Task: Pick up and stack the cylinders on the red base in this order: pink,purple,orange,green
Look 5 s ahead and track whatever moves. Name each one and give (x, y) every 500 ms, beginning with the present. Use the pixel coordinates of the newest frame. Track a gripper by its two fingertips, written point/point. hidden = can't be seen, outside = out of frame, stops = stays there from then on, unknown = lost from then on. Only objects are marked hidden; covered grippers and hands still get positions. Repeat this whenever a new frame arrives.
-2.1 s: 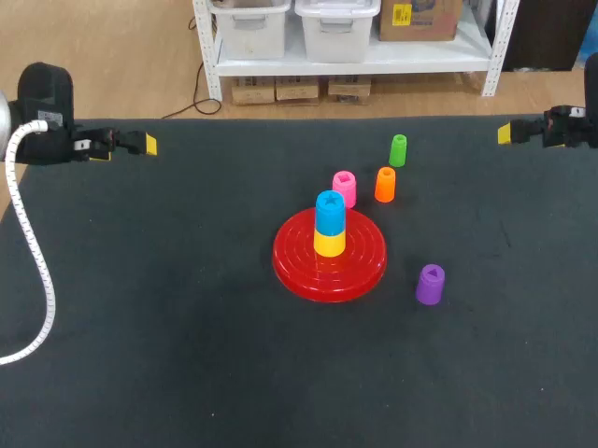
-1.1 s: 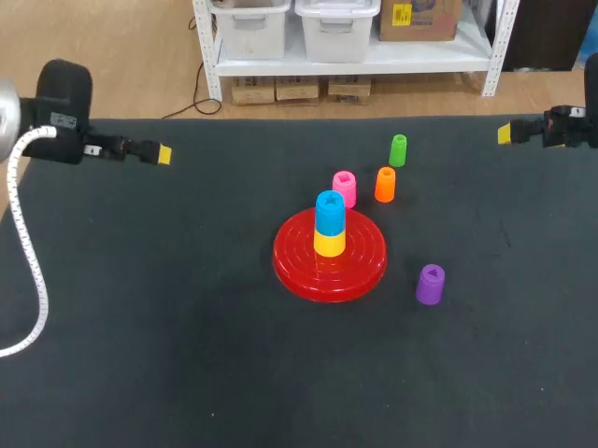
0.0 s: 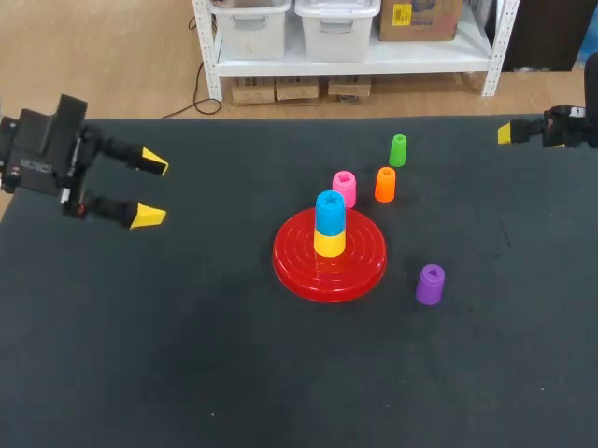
robot's left gripper: (165, 171)/(162, 215) (163, 155)/(163, 196) stops
robot's right gripper: (502, 138)/(544, 141) (502, 138)/(544, 141) (502, 138)/(544, 141) (499, 141)/(540, 143) (430, 113)/(474, 96) (390, 133)/(421, 99) (386, 131)/(418, 98) (375, 149)/(398, 112) (351, 163)/(368, 127) (346, 181)/(364, 147) (341, 195)/(361, 162)

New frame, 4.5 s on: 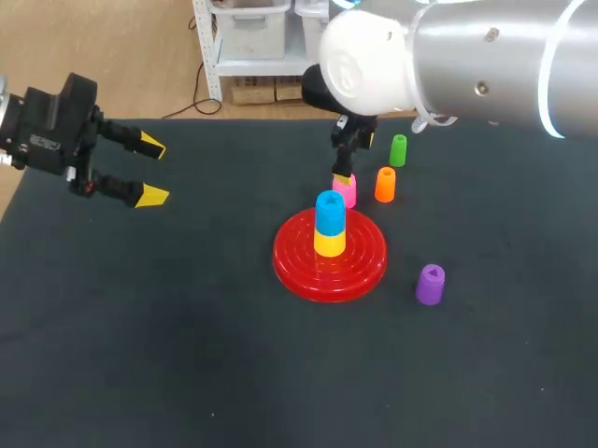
pink cylinder: (344, 189) (344, 189) (344, 189) (344, 189) (344, 189) (343, 187) (338, 172) (333, 157) (333, 164) (333, 183) (330, 188)
robot's right gripper: (346, 181)/(364, 147) (341, 195)/(361, 162) (337, 196)/(360, 165) (333, 193)/(354, 165) (338, 190)/(353, 171) (341, 189)/(351, 177) (344, 137)/(355, 123) (328, 130)/(336, 114) (332, 162)/(340, 145) (334, 180)/(341, 163) (330, 184)/(337, 169)

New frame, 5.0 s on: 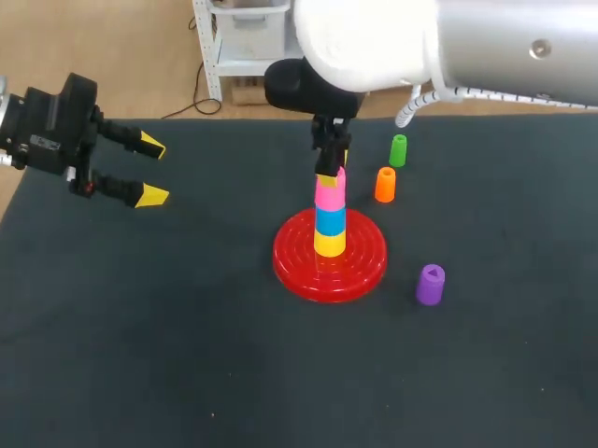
robot's right gripper: (330, 184)/(337, 169) (331, 184)/(337, 169) (332, 188)/(338, 173) (330, 194)/(336, 179) (324, 185)/(340, 154) (353, 169)/(378, 130) (402, 225)/(426, 184) (414, 261)/(443, 219) (416, 261)/(444, 219) (429, 281)/(457, 240) (424, 293)/(454, 256)

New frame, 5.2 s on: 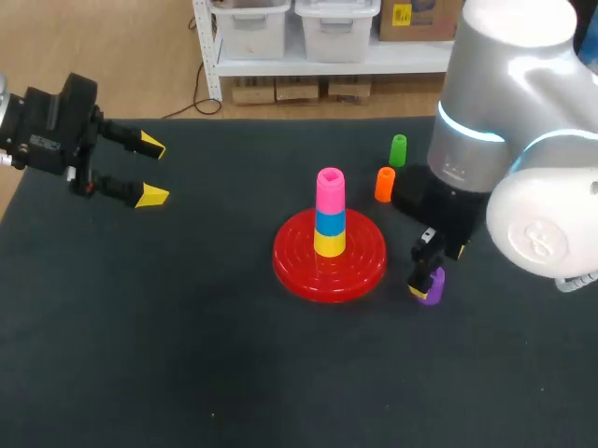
purple cylinder: (430, 285) (430, 285) (429, 283) (428, 280) (412, 220) (375, 165) (337, 159) (333, 164) stops
robot's right gripper: (421, 292)/(451, 256) (421, 289)/(447, 259) (421, 289)/(445, 262) (427, 283)/(440, 268) (416, 219)/(427, 204) (375, 154)/(382, 137) (335, 157)/(339, 141) (332, 162)/(337, 147) (332, 165)/(337, 151) (323, 160)/(331, 139) (366, 117)/(395, 79)

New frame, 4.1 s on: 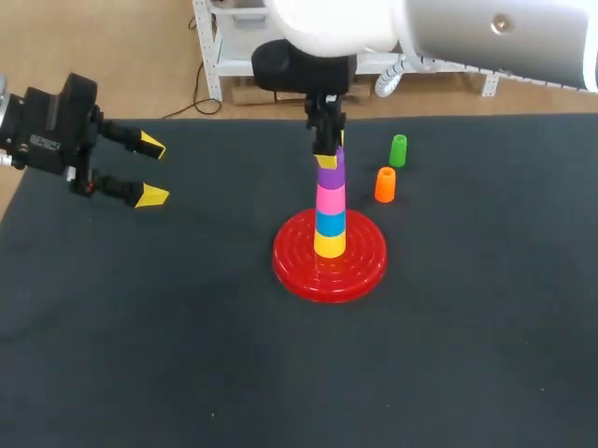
robot's right gripper: (331, 165)/(335, 150) (323, 153)/(333, 126) (381, 120)/(414, 85) (395, 167)/(429, 137) (390, 172)/(423, 142) (392, 184)/(424, 156) (379, 186)/(411, 159) (373, 186)/(404, 162) (373, 188)/(401, 168) (375, 187)/(397, 171) (381, 184)/(393, 175)

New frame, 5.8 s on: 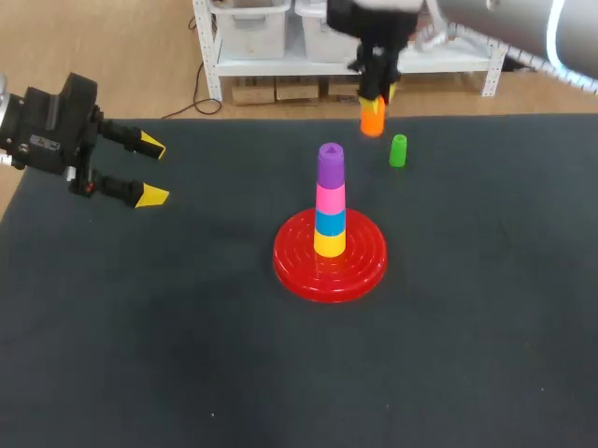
orange cylinder: (373, 116) (347, 94) (332, 119) (332, 131) (327, 130) (329, 133) (331, 136) stops
robot's right gripper: (373, 111)/(383, 102) (350, 86)/(355, 74) (337, 113)/(338, 101) (335, 124)/(335, 113) (329, 122)/(329, 112) (331, 119)/(331, 109) (334, 129)/(334, 119) (334, 134)/(334, 124) (332, 117)/(333, 94) (377, 82)/(401, 55) (384, 145)/(418, 126)

